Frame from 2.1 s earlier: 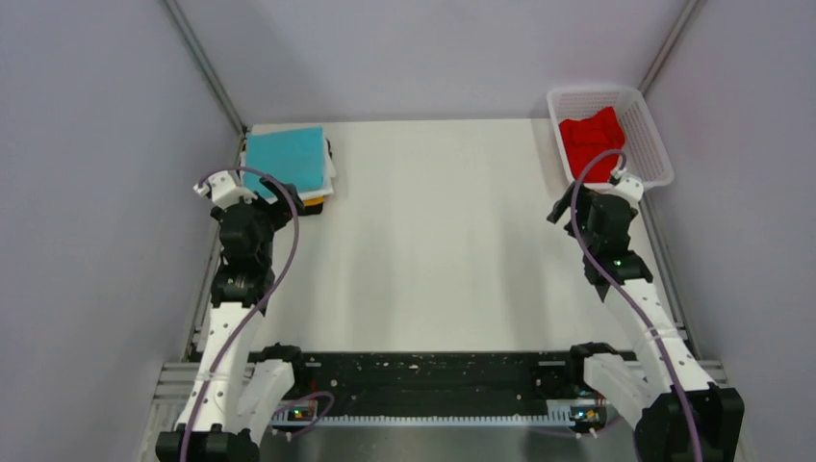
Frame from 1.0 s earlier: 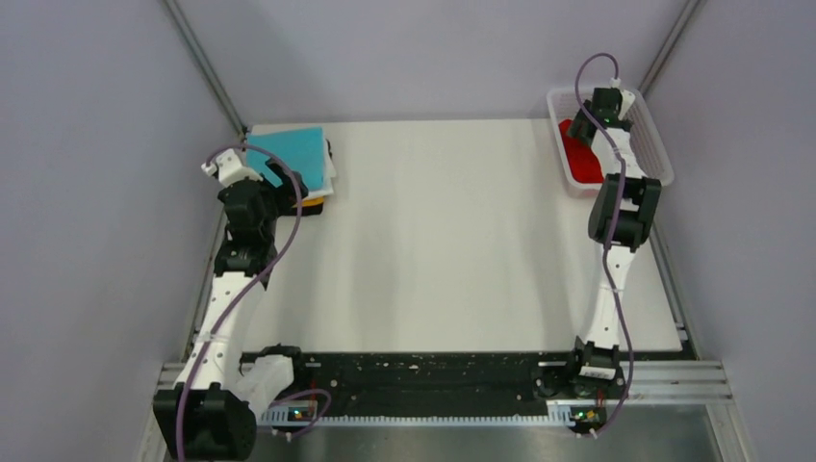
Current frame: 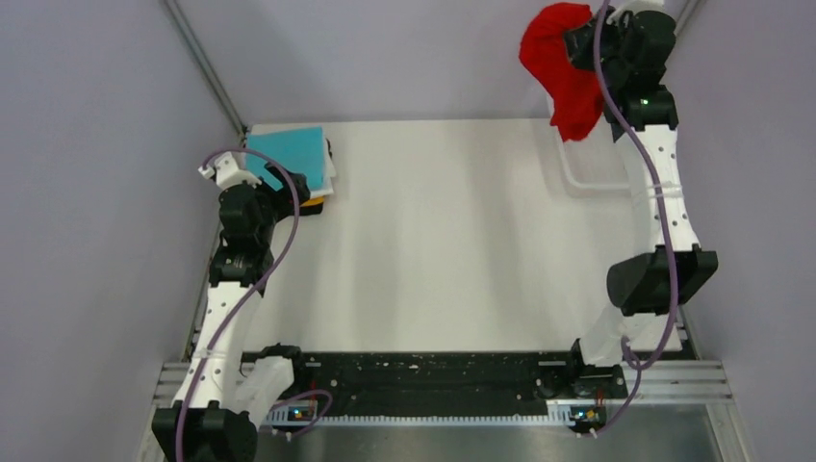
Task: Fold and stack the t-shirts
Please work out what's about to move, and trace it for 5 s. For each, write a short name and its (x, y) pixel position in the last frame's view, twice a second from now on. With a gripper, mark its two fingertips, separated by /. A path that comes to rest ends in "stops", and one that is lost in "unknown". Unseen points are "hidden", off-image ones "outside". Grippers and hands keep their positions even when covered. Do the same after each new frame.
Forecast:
red t-shirt: (565, 66) (426, 136) (453, 231) (457, 230) (457, 231) (457, 231) (431, 181) (431, 201) (438, 217) (441, 234) (441, 234)
robot's left gripper: (271, 194)/(302, 175) (277, 205)/(305, 184) (309, 234)/(336, 215) (345, 286)/(374, 270) (377, 271)/(378, 270) (357, 247)/(357, 247) (289, 174)/(289, 174) (251, 141)/(251, 141) (321, 158)/(347, 150) (310, 192)/(344, 179) (315, 296)/(344, 280)
robot's right gripper: (565, 36)/(565, 36) (459, 86)/(459, 86) (521, 199)/(555, 208) (448, 173)/(478, 162) (431, 182)/(455, 167) (458, 165)/(459, 165) (520, 116)/(521, 116) (562, 114)/(562, 113) (505, 142)/(534, 142) (504, 168)/(539, 171) (518, 203)/(553, 211)

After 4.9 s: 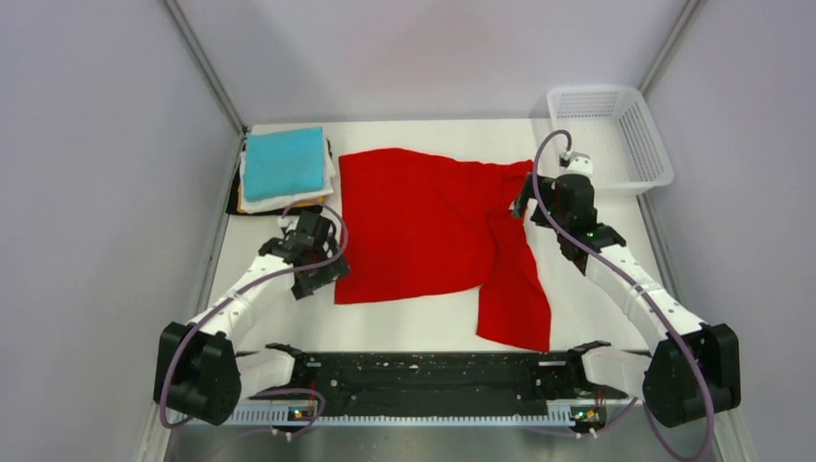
red t-shirt: (441, 234) (441, 234) (441, 234) (441, 233) (441, 231) (440, 220) (439, 177) (443, 171) (449, 227) (437, 261) (433, 271)
robot's left gripper: (312, 290)/(344, 274) (330, 303)/(348, 293) (342, 297)/(344, 297) (341, 291)/(341, 291) (341, 277)/(341, 277) (341, 254)/(341, 254) (295, 126)/(295, 126) (204, 95)/(204, 95) (264, 81)/(264, 81) (325, 187)/(351, 172) (343, 180)/(372, 165)
robot's right gripper: (518, 200)/(553, 208) (522, 210)/(557, 218) (528, 220)/(564, 230) (501, 292)/(535, 296) (513, 327)/(536, 332) (523, 287)/(523, 287) (569, 133)/(569, 133) (722, 37)/(722, 37) (647, 40)/(647, 40) (510, 141)/(526, 140) (486, 158)/(521, 160)

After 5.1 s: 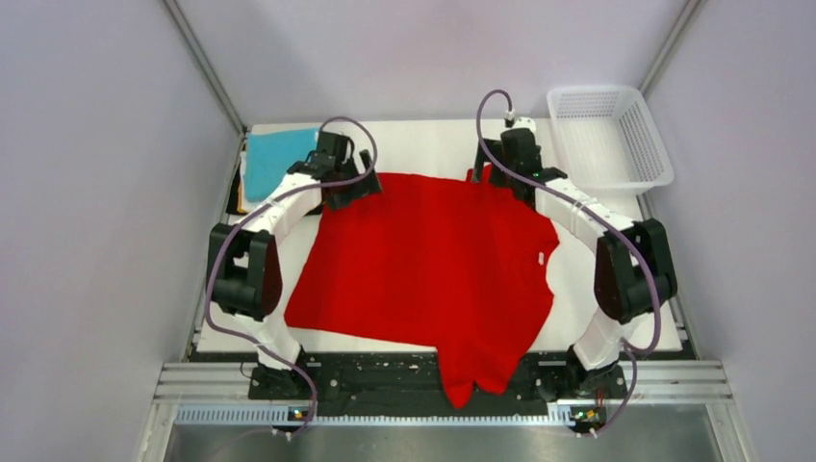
red t-shirt: (432, 271) (432, 269) (432, 265) (433, 261) (433, 258) (440, 245) (449, 227) stops
robot's left gripper: (351, 203)/(381, 191) (354, 253)/(384, 241) (352, 252)/(383, 241) (351, 251)/(382, 240) (354, 227)/(385, 215) (362, 220)/(392, 209) (367, 196)/(395, 185) (348, 219)/(379, 207) (314, 307)/(340, 289) (322, 308)/(335, 296) (331, 297)/(331, 297)
robot's right gripper: (478, 171)/(511, 175) (472, 178)/(501, 185) (464, 153)/(492, 160) (452, 111)/(479, 119) (493, 186)/(526, 193) (496, 210)/(528, 216) (501, 171)/(532, 174) (495, 177)/(529, 179) (505, 212)/(539, 218) (509, 215)/(544, 222) (512, 235)/(547, 240)

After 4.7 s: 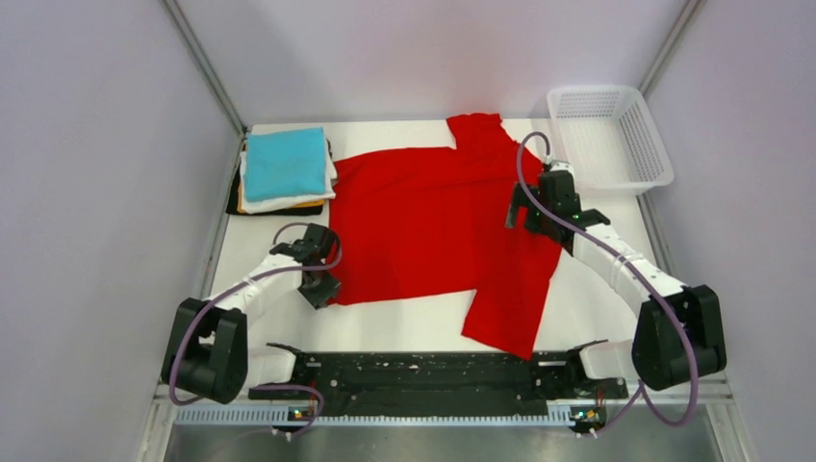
robot's left gripper: (325, 303)/(331, 298) (331, 296)/(331, 296) (332, 296)/(332, 296) (332, 297)/(332, 297) (327, 321)/(327, 321) (343, 283)/(343, 283) (333, 255)/(333, 255) (330, 244)/(330, 244) (320, 252)/(342, 228) stops
robot's right gripper: (511, 218)/(546, 224) (486, 272)/(520, 271) (492, 348)/(515, 344) (502, 343)/(502, 343) (508, 366)/(508, 366) (502, 283)/(502, 283) (515, 230)/(515, 230) (511, 207)/(511, 207) (492, 190)/(515, 181) (478, 204)/(510, 203) (457, 209)/(485, 212)

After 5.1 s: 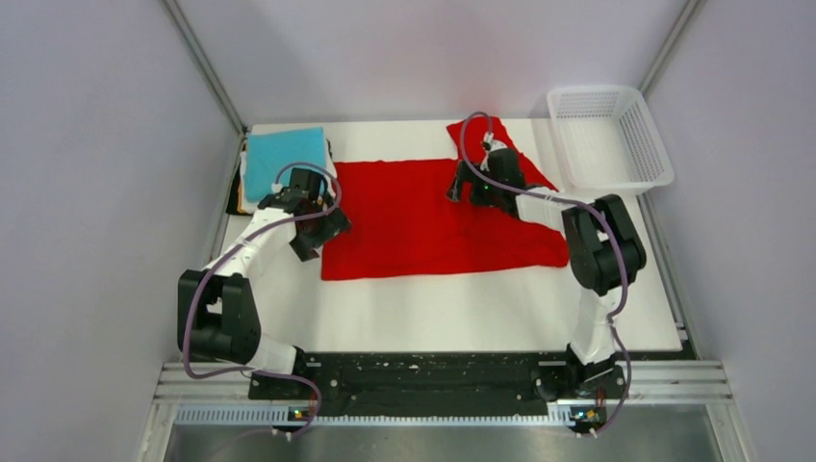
red t-shirt: (445, 212) (445, 212) (445, 212) (455, 245) (455, 271) (455, 271) (455, 271) (455, 271) (454, 270) (448, 269) (445, 268)
robot's left gripper: (318, 253)/(347, 232) (321, 251)/(350, 230) (351, 240)/(378, 222) (352, 283)/(379, 263) (339, 293)/(367, 272) (309, 232)/(333, 214) (314, 226)/(332, 216) (319, 224)/(330, 217) (326, 225)/(326, 225) (327, 210)/(327, 210) (326, 213)/(326, 213)
robot's right gripper: (446, 194)/(474, 198) (435, 183)/(466, 183) (488, 222)/(521, 227) (504, 272)/(538, 281) (506, 271)/(541, 281) (496, 219)/(529, 229) (497, 219)/(530, 229) (498, 220)/(531, 229) (487, 196)/(520, 203) (467, 155)/(495, 157) (473, 162)/(494, 164)

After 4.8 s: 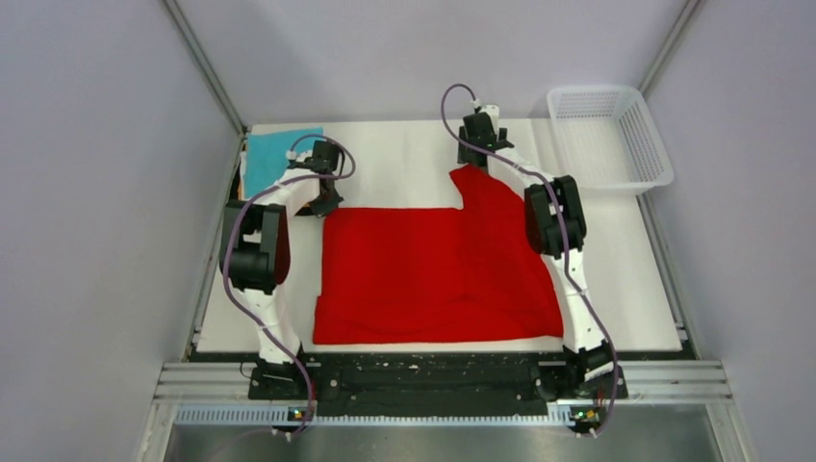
red t-shirt: (445, 268) (446, 268) (451, 269) (446, 280) (451, 289) (451, 291) (451, 291) (451, 291) (448, 289) (430, 269) (431, 234)
robot's left gripper: (326, 212)/(326, 212) (326, 214)/(326, 214) (327, 216)/(327, 216) (328, 239)/(328, 239) (320, 249)/(320, 249) (305, 279)/(327, 263) (336, 263)/(366, 245) (342, 275)/(372, 258) (344, 274)/(374, 258) (347, 285)/(377, 267) (391, 292)/(421, 275)
robot's right gripper: (468, 158)/(492, 159) (484, 165)/(485, 165) (501, 181)/(501, 181) (519, 212)/(519, 212) (534, 256)/(534, 256) (523, 298)/(545, 305) (492, 263)/(527, 271) (472, 320)/(504, 323) (494, 292)/(528, 305) (476, 230)/(506, 241) (433, 162)/(459, 167)

